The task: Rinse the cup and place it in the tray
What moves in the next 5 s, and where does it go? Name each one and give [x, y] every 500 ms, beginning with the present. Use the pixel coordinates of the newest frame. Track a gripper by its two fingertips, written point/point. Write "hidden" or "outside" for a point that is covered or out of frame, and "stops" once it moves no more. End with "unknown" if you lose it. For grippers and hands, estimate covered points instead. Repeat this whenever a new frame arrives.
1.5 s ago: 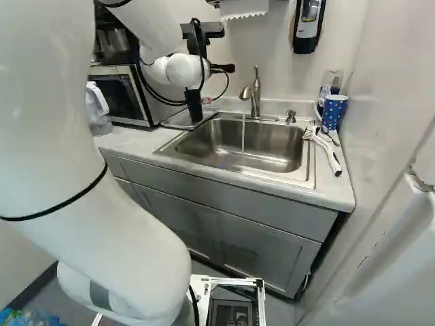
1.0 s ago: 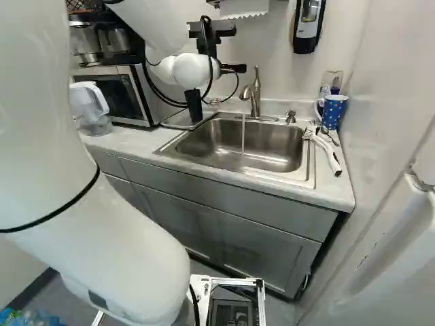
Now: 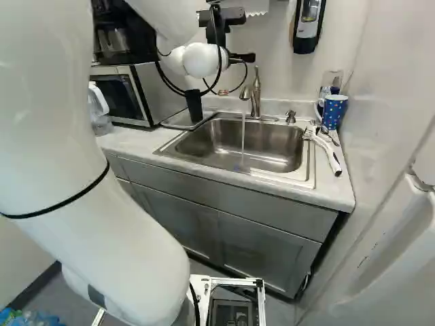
black robot gripper: [225, 57]/[254, 58] [227, 56]/[256, 57] [230, 55]/[258, 57] [230, 56]/[258, 57] [231, 58]/[259, 59] [230, 61]/[258, 61] [227, 63]/[258, 63] [225, 67]/[256, 66] [223, 70]/[254, 69] [222, 69]/[253, 69] [215, 66]/[246, 66]

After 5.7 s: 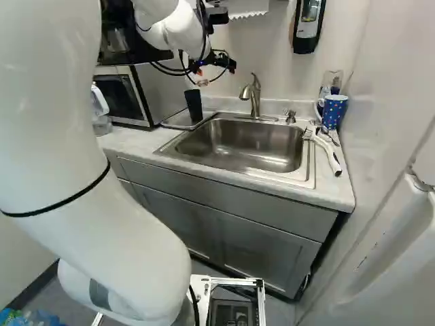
black robot gripper: [200, 73]/[232, 73] [192, 83]/[226, 85] [188, 92]/[227, 95] [190, 96]/[232, 100] [195, 98]/[241, 102] stops

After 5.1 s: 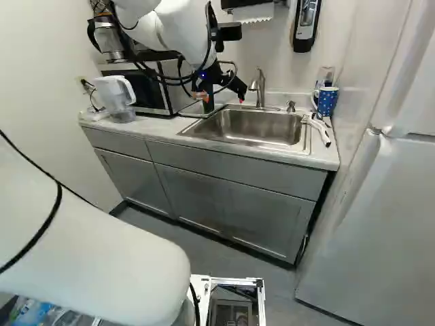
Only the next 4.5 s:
black robot gripper: [195, 98]/[241, 102] [195, 98]/[241, 102] [195, 98]/[241, 102] [195, 98]/[241, 102] [195, 98]/[241, 102] [198, 99]/[241, 103] [200, 106]/[239, 110] [200, 115]/[236, 118] [195, 124]/[231, 128] [189, 135]/[226, 139]

